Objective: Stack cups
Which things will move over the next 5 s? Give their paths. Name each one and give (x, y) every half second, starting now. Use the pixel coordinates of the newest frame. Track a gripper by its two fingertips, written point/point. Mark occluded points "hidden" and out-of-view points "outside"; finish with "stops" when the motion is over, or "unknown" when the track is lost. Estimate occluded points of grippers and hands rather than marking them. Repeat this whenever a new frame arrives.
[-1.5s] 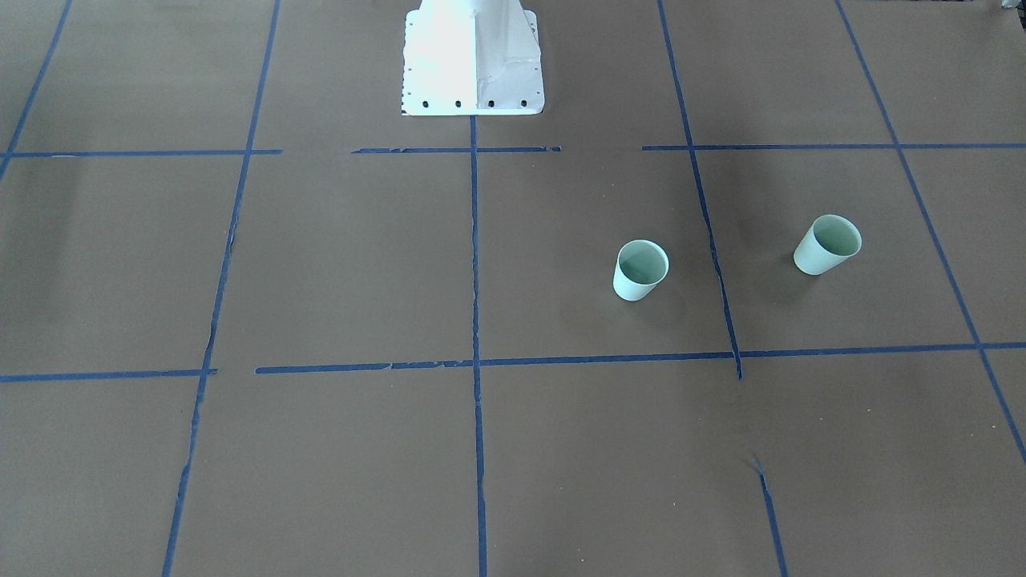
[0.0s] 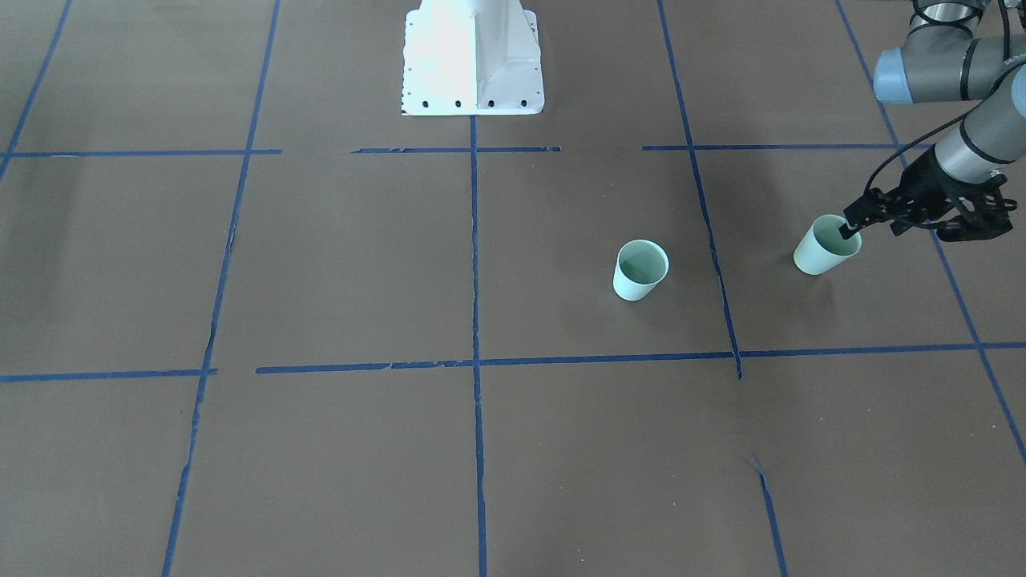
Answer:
mint green cup: (827, 245) (827, 245) (826, 239) (824, 221) (817, 205) (736, 218) (651, 234) (651, 239) (651, 244) (647, 256) (643, 264)
robot's left gripper: (894, 233)/(846, 236) (876, 235)/(830, 237) (847, 242)/(835, 242) (845, 220)/(843, 220) (833, 201)/(831, 202) (726, 216)/(725, 217) (671, 230)/(669, 230) (673, 232)/(671, 232) (673, 238)/(672, 239) (679, 240)/(664, 244) (728, 230)/(679, 242)

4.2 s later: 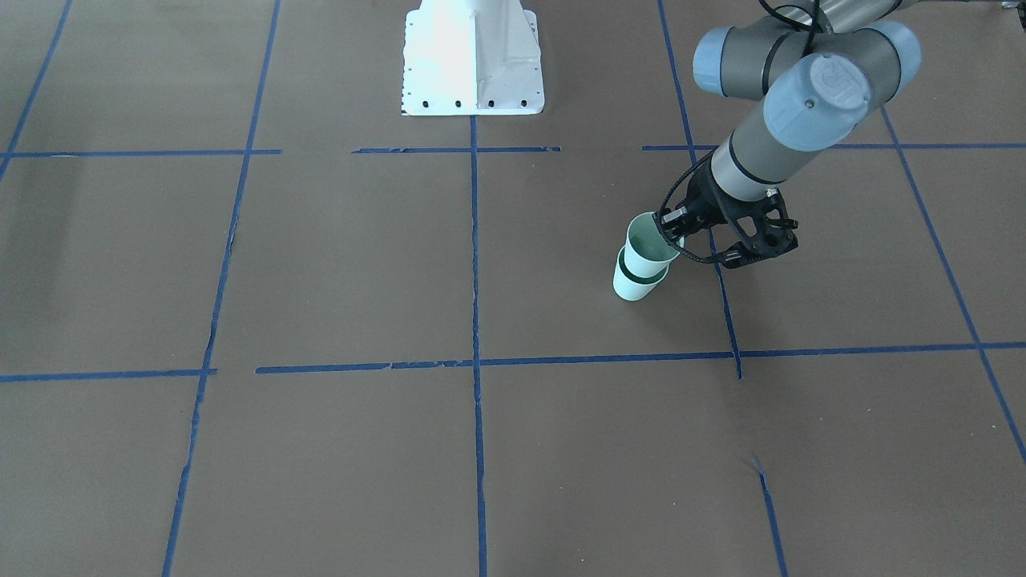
robot's left gripper: (673, 239)/(671, 239) (692, 237)/(660, 245) (765, 230)/(713, 244) (907, 240)/(843, 248) outside/(1023, 227) outside outside outside stops

